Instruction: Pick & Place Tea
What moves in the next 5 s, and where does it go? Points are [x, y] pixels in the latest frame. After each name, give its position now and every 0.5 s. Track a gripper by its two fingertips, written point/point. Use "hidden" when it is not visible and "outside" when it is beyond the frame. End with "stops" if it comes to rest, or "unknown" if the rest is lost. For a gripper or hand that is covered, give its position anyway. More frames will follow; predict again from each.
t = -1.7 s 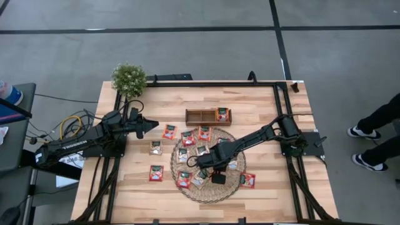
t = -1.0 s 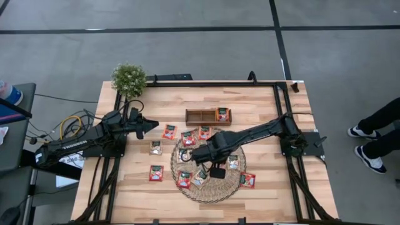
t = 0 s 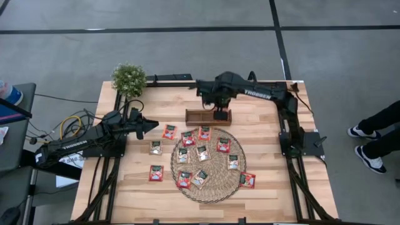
robot's right gripper: [222, 103]/[222, 103] [227, 103]/[227, 102] [224, 106]/[224, 106] [224, 109]/[224, 109] [222, 110]/[222, 110] [224, 112]/[224, 112] [223, 112]/[223, 112] [224, 113]/[223, 111] [223, 121]/[223, 117] [224, 136]/[224, 131] [232, 139]/[232, 135]

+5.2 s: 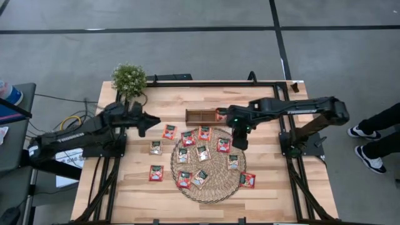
orange tea bag: [169, 132] [169, 132] [169, 132] [169, 132] [169, 132] [169, 132] [169, 131] [168, 128] [172, 122] [183, 118] [182, 117]
robot's left gripper: [161, 119]/[161, 121] [171, 118]/[172, 121] [168, 121]/[168, 124] [170, 121]/[171, 127] [171, 122]/[171, 128] [170, 125]/[170, 131] [169, 128]/[170, 128] [166, 125]/[166, 125] [173, 117]/[173, 117] [184, 111]/[184, 111] [183, 111]/[183, 111]
robot's right gripper: [233, 138]/[234, 133] [230, 135]/[231, 131] [229, 135]/[229, 131] [228, 135]/[229, 131] [226, 134]/[227, 130] [226, 134]/[227, 130] [226, 135]/[227, 130] [225, 134]/[226, 130] [214, 130]/[214, 125] [201, 127]/[203, 120] [192, 116]/[193, 110]

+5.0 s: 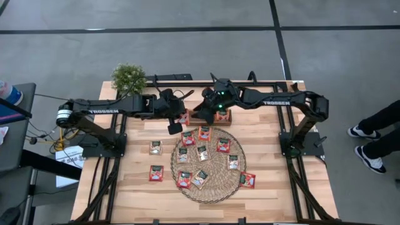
orange tea bag: [182, 117] [186, 120] [190, 122] [192, 122] [193, 121] [194, 120] [196, 118] [204, 111] [220, 100] [223, 104] [222, 108]
robot's left gripper: [183, 111]/[183, 111] [189, 113]/[189, 113] [191, 114]/[191, 114] [192, 114]/[192, 114] [192, 115]/[192, 115] [193, 114]/[193, 114] [190, 112]/[191, 115] [172, 105]/[175, 111] [165, 107]/[168, 112] [161, 102]/[165, 105] [156, 99]/[161, 102]
robot's right gripper: [192, 116]/[193, 110] [191, 114]/[194, 108] [193, 114]/[195, 110] [194, 113]/[194, 111] [194, 112]/[194, 112] [194, 111]/[194, 111] [194, 110]/[194, 110] [206, 104]/[206, 104] [221, 93]/[221, 93] [224, 99]/[224, 99] [222, 106]/[222, 106]

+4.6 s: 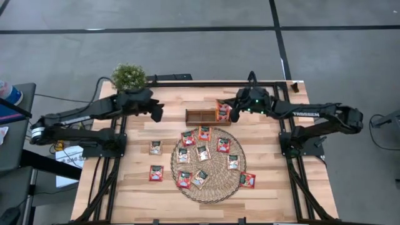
robot's left gripper: [160, 101]/[164, 104] [157, 100]/[161, 103] [157, 100]/[161, 103] [157, 100]/[161, 103] [157, 100]/[161, 103] [157, 100]/[161, 103] [157, 104]/[161, 108] [159, 106]/[163, 110] [156, 109]/[160, 113] stops
robot's right gripper: [224, 101]/[224, 101] [220, 108]/[220, 108] [221, 108]/[221, 108] [222, 109]/[222, 109] [222, 109]/[222, 109] [221, 110]/[223, 107] [218, 117]/[219, 113] [207, 131]/[209, 127] [200, 139]/[202, 137] [203, 135]/[207, 134] [205, 137]/[208, 136]

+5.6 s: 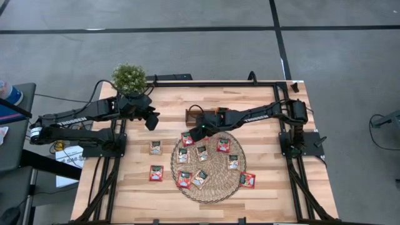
orange tea bag: [204, 133] [205, 133] hidden hidden hidden hidden [214, 137] stops
robot's right gripper: [198, 133]/[201, 132] [200, 136]/[203, 134] [202, 136]/[206, 135] [208, 137]/[211, 136] [212, 140]/[216, 138] [213, 138]/[216, 136] [213, 134]/[217, 132] stops

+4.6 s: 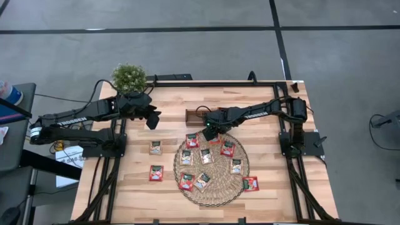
orange tea bag: [214, 137] [215, 137] [216, 137] [216, 137] [216, 137] [214, 139] [210, 137] [212, 130] stops
robot's right gripper: [213, 133]/[219, 130] [215, 132]/[218, 131] [216, 131]/[217, 130] [217, 129]/[217, 129] [217, 129]/[217, 129] [216, 131]/[216, 131] [214, 129]/[214, 129] [214, 123]/[214, 123] [214, 126]/[215, 126] [218, 137]/[223, 133] [215, 135]/[220, 132]

